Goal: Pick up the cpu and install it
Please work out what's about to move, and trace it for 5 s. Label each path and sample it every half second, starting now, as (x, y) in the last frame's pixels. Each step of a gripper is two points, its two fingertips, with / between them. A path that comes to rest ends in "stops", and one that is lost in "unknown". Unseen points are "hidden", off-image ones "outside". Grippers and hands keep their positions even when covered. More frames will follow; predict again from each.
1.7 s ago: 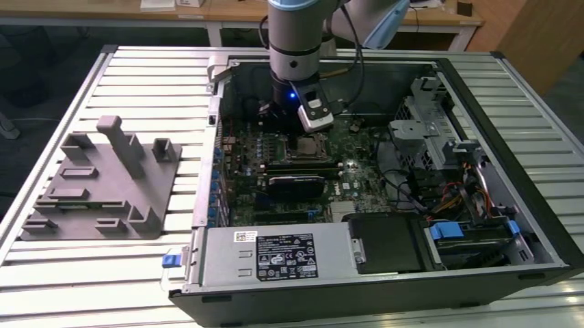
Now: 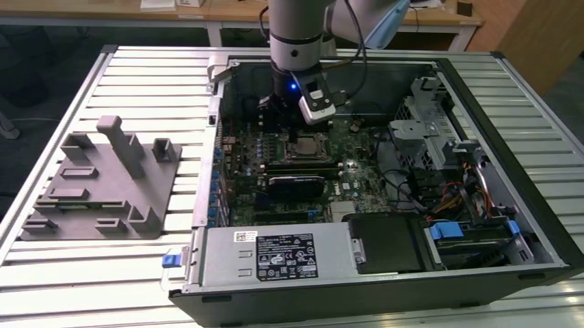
gripper: (293, 140)/(292, 140) (293, 139)/(293, 139) (299, 139)/(298, 139) (305, 139)/(305, 139) (306, 139)/(306, 139) (306, 138)/(306, 138) (306, 137)/(306, 137) (306, 137)/(306, 137) (304, 137)/(304, 137) (294, 138)/(294, 138) (286, 138)/(286, 138)

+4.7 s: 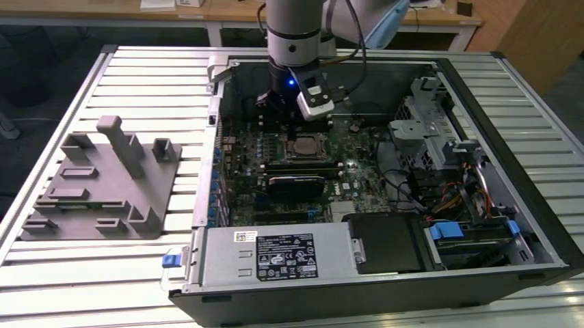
gripper: (291, 138)/(291, 138) (282, 138)/(282, 138) (277, 138)/(277, 138) (276, 136)/(276, 136) (276, 133)/(276, 133) (276, 129)/(276, 129) (274, 127)/(274, 127) (271, 126)/(271, 126) (271, 122)/(271, 122) (271, 118)/(271, 118) (271, 116)/(270, 116)

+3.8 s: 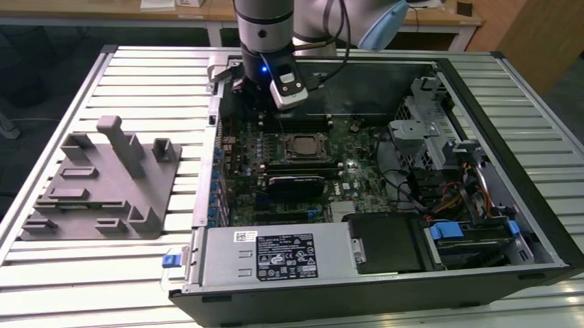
thin metal CPU socket lever: (279, 124) (281, 124) (282, 123) (283, 123) (284, 123) (289, 124) (293, 125) (298, 126) stops
gripper: (271, 124)/(271, 124) (271, 120)/(271, 120) (271, 117)/(270, 117) (271, 116)/(271, 116) (275, 116)/(275, 116) (282, 116)/(281, 116) (285, 116)/(285, 116) (285, 116)/(285, 116) (287, 117)/(286, 117) (289, 117)/(289, 117) (293, 117)/(293, 117)

